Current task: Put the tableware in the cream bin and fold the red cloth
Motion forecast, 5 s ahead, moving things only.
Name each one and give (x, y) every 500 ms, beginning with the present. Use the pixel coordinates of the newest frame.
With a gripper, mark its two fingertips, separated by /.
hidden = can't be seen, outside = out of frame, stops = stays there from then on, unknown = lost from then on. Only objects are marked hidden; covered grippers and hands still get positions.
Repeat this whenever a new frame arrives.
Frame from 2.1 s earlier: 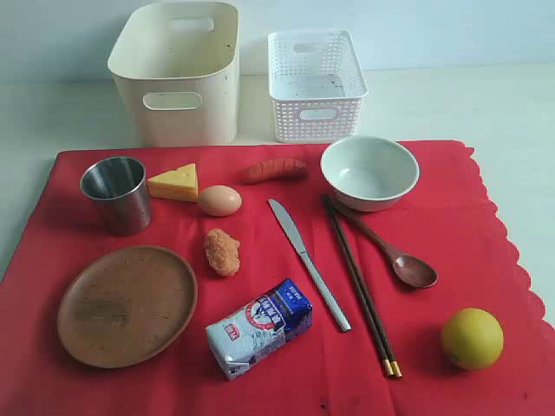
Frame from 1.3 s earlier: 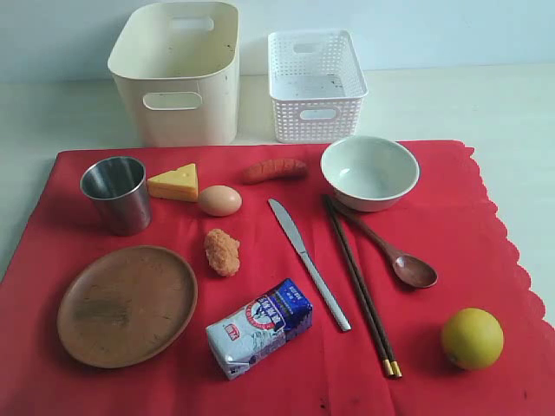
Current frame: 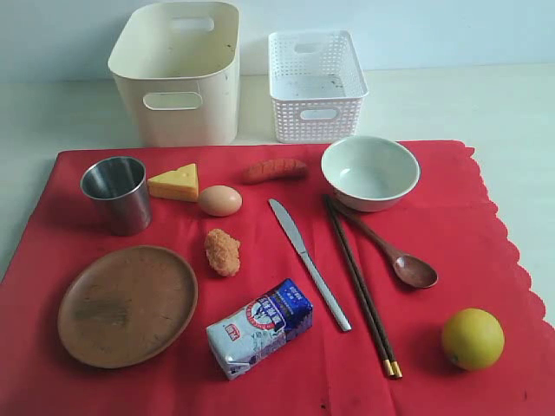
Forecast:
robot's right gripper: outside outside (441, 227)/(475, 224) (373, 245)/(421, 223) (257, 205)/(299, 179) (189, 218)/(230, 180) (203, 223)/(227, 197) (250, 136)/(276, 107) (294, 60)/(328, 44) (282, 73)/(313, 61) (292, 75)/(323, 67)

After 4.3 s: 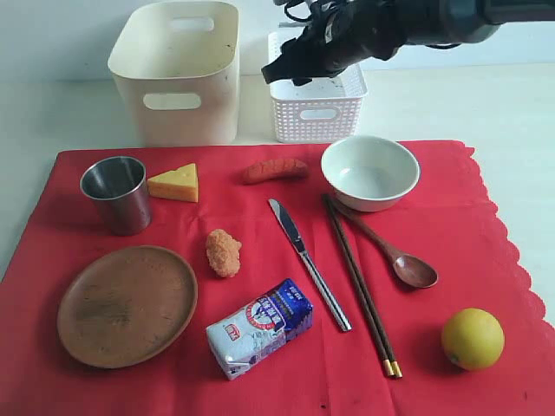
robot's right gripper: (285, 70)/(316, 56) (296, 74)/(327, 65) (290, 74)/(320, 66) (291, 71)/(321, 63) (292, 79)/(322, 71) (290, 81)/(321, 72) (285, 81)/(325, 70) (289, 74)/(330, 64) (313, 45)/(353, 36) (350, 30)/(351, 30) (360, 48)/(360, 48)

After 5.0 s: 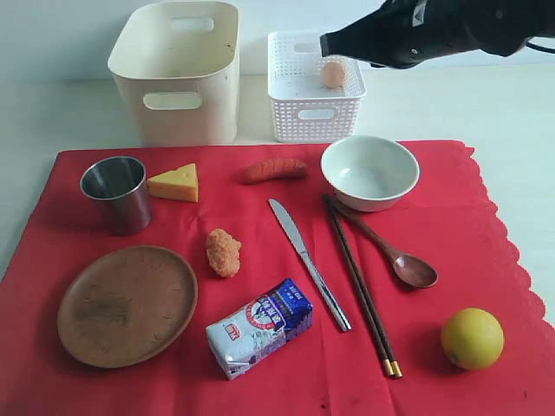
red sausage: (274, 170) (274, 170) (274, 170) (274, 170) (274, 170) (274, 170) (274, 170) (274, 170) (274, 170) (272, 169) (269, 149)
robot's right gripper: (360, 48)/(360, 48) (377, 89)/(377, 89) (312, 112)/(312, 112) (285, 140)/(285, 140) (288, 140)/(288, 140) (281, 153)/(281, 153) (281, 148)/(281, 148) (284, 157)/(284, 157) (262, 157)/(288, 139) (271, 187)/(283, 168) (269, 170)/(280, 155)

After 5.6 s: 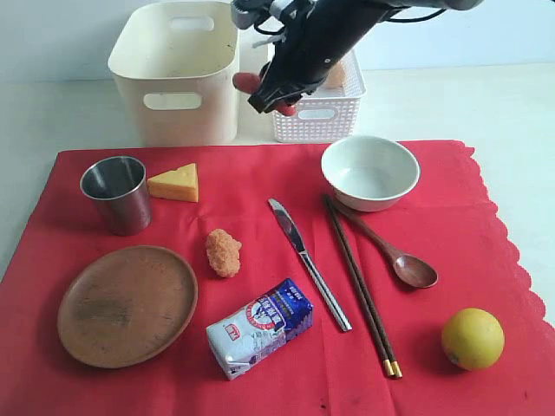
red sausage: (265, 93) (307, 49) (315, 56) (323, 62) (313, 94) (312, 101) stops
robot's right gripper: (261, 109)/(276, 96) (301, 63)/(320, 53) (313, 70)/(332, 61) (313, 73)/(334, 68) (304, 82)/(341, 73) (307, 38)/(340, 29) (342, 47)/(343, 47) (362, 109)/(362, 109) (420, 212)/(421, 212) (430, 308)/(481, 288) (442, 337)/(501, 319)

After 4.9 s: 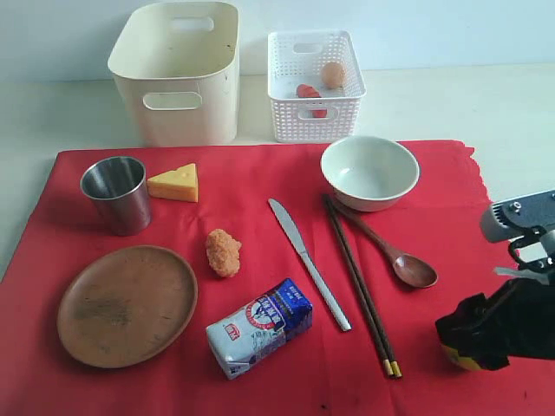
yellow citrus fruit: (473, 339) hidden (478, 315) (468, 281) (442, 180) (401, 112) (357, 76) (334, 71) (319, 89) (312, 106) (310, 114)
robot's right gripper: (441, 335)/(501, 315) (448, 347)/(500, 329) (447, 334)/(496, 324) (441, 296)/(493, 306) (404, 172)/(452, 185) (368, 109)/(412, 121) (331, 77)/(370, 84) (312, 63)/(348, 62) (293, 73)/(331, 66) (261, 31)/(304, 16) (306, 22)/(323, 13)

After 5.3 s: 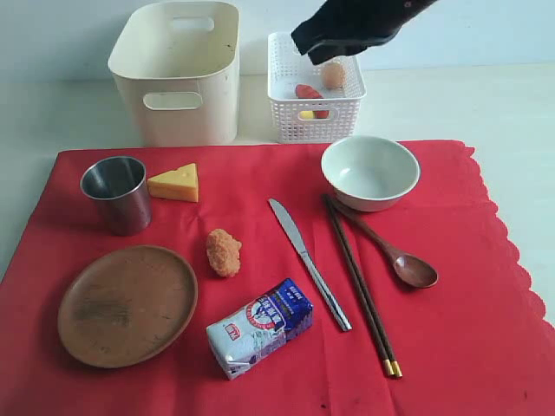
robot's right gripper: (310, 56)/(310, 56) (238, 142)/(238, 142) (194, 266)/(218, 232) (204, 276)/(230, 237) (207, 274)/(230, 238) (207, 208)/(232, 172) (272, 95)/(304, 70) (288, 69)/(321, 48) (316, 77)/(349, 66) (323, 83)/(355, 73) (321, 80)/(358, 69)

